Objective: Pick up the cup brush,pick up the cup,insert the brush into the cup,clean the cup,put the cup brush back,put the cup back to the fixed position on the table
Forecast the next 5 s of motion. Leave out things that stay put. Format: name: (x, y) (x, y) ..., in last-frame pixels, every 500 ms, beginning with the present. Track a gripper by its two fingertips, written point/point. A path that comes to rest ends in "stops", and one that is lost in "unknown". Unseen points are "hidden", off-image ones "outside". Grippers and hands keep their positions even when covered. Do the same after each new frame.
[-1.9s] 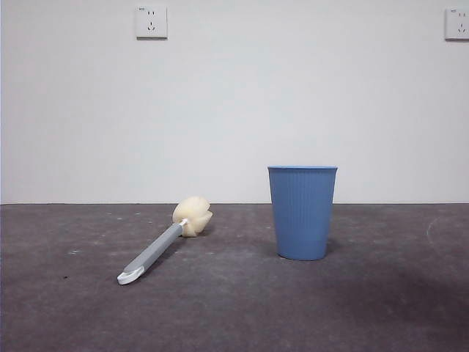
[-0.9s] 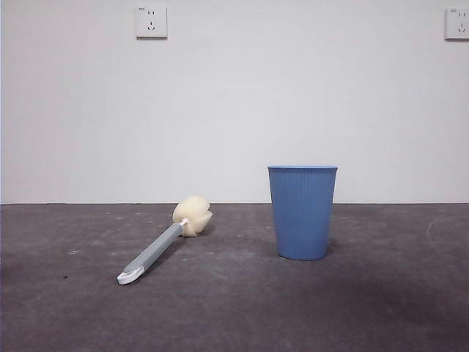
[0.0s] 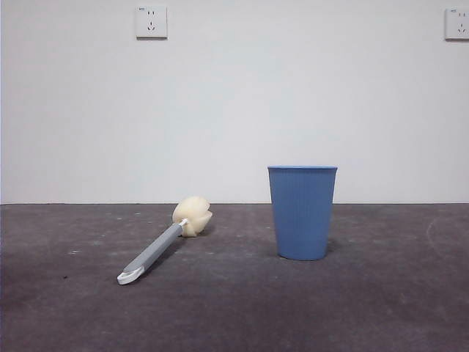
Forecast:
sponge cup brush with grey handle: (169, 238) (169, 238) (169, 238) (169, 238) (169, 238) (169, 238) (169, 238) (169, 238) (169, 238) (182, 188) (136, 24)
left gripper: outside outside outside (61, 139)/(122, 106) (113, 217)/(172, 211) (117, 251)/(176, 252) (120, 257)/(166, 260) (129, 262)/(163, 264) (130, 267)/(158, 270) (133, 211)/(154, 216) (91, 47)/(111, 47)

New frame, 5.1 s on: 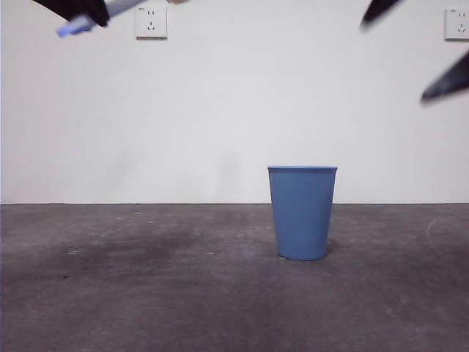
sponge cup brush with grey handle: (129, 1) (120, 2) (121, 6) (121, 6) (121, 7) (127, 83) (150, 153) (180, 194) (210, 210) (202, 220) (184, 226)
blue ribbed plastic cup: (302, 211) (302, 211) (302, 211) (302, 211) (303, 208) (326, 190) (374, 222) (380, 216) (329, 216) (336, 227) (375, 231)
left gripper: (85, 25)/(105, 23) (63, 27)/(80, 23) (58, 32)/(74, 28) (58, 33)/(74, 29) (57, 34)/(73, 29) (10, 94)/(16, 96) (3, 157)/(8, 160) (8, 197)/(13, 200) (81, 211)/(76, 216) (51, 218)/(46, 224) (15, 221)/(10, 226)
right gripper: (363, 25)/(423, 99) (299, 189)/(374, 207) (275, 212)/(341, 226) (263, 222)/(314, 229) (273, 217)/(311, 223) (304, 216)/(341, 207) (379, 265)/(396, 243) (402, 262)/(402, 239) (362, 269)/(349, 246) (376, 277)/(358, 254) (409, 278)/(393, 254)

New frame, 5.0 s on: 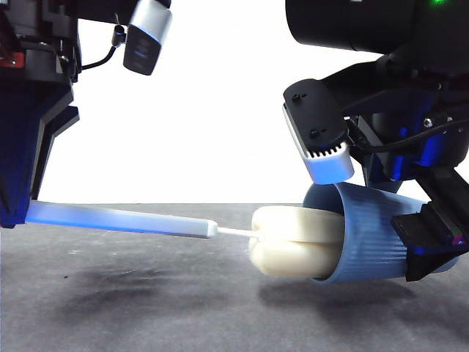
sponge cup brush with grey handle: (183, 227) (205, 212) (219, 212) (197, 214) (168, 206) (166, 174) (180, 199) (182, 231) stops
blue ribbed plastic cup: (376, 231) (356, 223) (328, 218) (356, 210) (399, 177) (384, 111) (374, 83) (369, 79) (336, 66) (295, 177) (293, 197)
left gripper: (12, 221)/(7, 226) (73, 215)/(68, 220) (95, 213)/(88, 219) (66, 215)/(60, 221) (54, 209)/(52, 214) (103, 193)/(115, 196) (140, 226)/(159, 229) (147, 261)/(166, 264) (137, 244)/(191, 236) (98, 41)/(148, 12) (66, 19)/(118, 3)
right gripper: (410, 279)/(394, 254) (387, 271)/(372, 248) (358, 269)/(345, 247) (382, 258)/(372, 236) (409, 216)/(416, 196) (368, 140)/(409, 129) (348, 108)/(403, 104) (342, 104)/(399, 103) (310, 87)/(364, 92) (272, 195)/(314, 197) (269, 214)/(312, 215)

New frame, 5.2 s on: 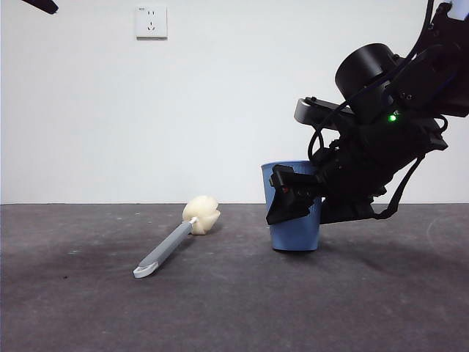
left gripper: (55, 11)/(106, 0) (55, 12)/(106, 0) (49, 14)/(100, 0) (46, 9)/(97, 0) (46, 2)/(97, 0) outside outside outside outside outside outside
right gripper: (268, 221)/(311, 222) (281, 249)/(335, 247) (351, 141)/(400, 160) (426, 49)/(453, 88) (437, 61)/(468, 95) (437, 61)/(468, 95) (437, 61)/(468, 95) (437, 61)/(468, 95) (437, 61)/(468, 95) (438, 54)/(468, 88) (442, 15)/(468, 49)

